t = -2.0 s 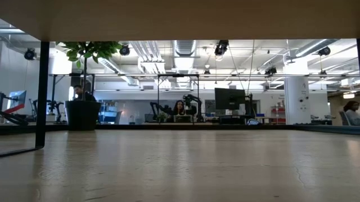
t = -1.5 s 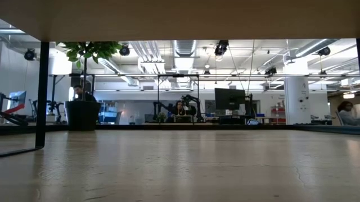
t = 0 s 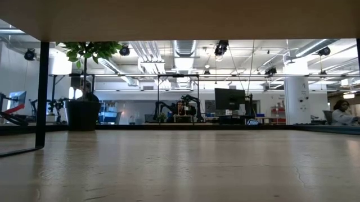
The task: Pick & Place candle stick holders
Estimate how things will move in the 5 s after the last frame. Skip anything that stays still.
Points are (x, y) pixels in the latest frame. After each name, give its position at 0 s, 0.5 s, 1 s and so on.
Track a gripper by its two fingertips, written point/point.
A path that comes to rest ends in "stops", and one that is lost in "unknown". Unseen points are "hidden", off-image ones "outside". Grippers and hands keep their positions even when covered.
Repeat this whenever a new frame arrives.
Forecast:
right gripper: outside outside outside (258, 37)/(257, 40) (256, 48)/(256, 51) (274, 52)/(273, 56) (284, 53)/(282, 56) (283, 49)/(282, 53) stops

